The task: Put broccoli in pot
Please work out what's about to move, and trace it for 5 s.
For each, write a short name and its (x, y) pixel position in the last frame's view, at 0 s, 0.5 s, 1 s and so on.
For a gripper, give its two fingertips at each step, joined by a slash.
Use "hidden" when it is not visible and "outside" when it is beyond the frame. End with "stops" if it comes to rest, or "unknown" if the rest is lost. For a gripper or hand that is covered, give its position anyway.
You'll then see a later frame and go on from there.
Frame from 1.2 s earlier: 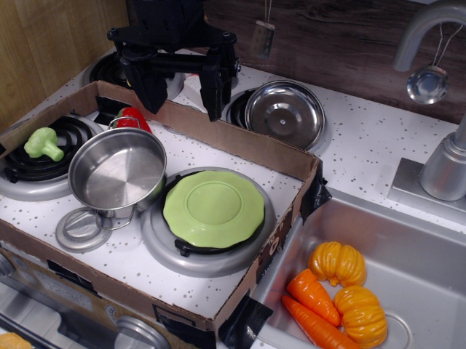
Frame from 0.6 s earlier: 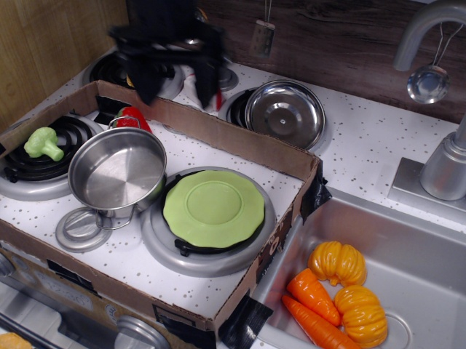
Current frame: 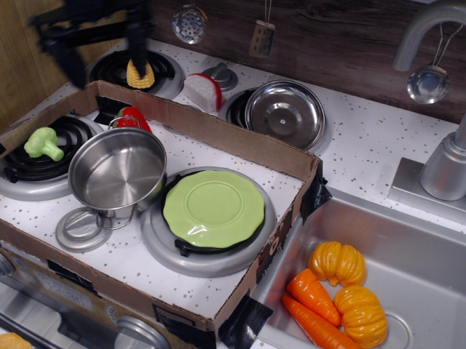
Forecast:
green toy broccoli: (44, 144) (44, 144) (44, 144) (44, 144) (44, 144) (44, 144) (50, 124) (54, 96) (60, 81) (88, 107) (98, 153)
black robot gripper: (82, 88)/(142, 76) (49, 121)/(108, 104) (40, 132)/(90, 106) (33, 142)/(76, 114) (31, 158)/(70, 130) (27, 165)/(63, 137) (32, 143)/(67, 118) (37, 115)/(72, 94) (42, 103)/(81, 81) (69, 131)/(107, 106) (82, 164)/(120, 132)

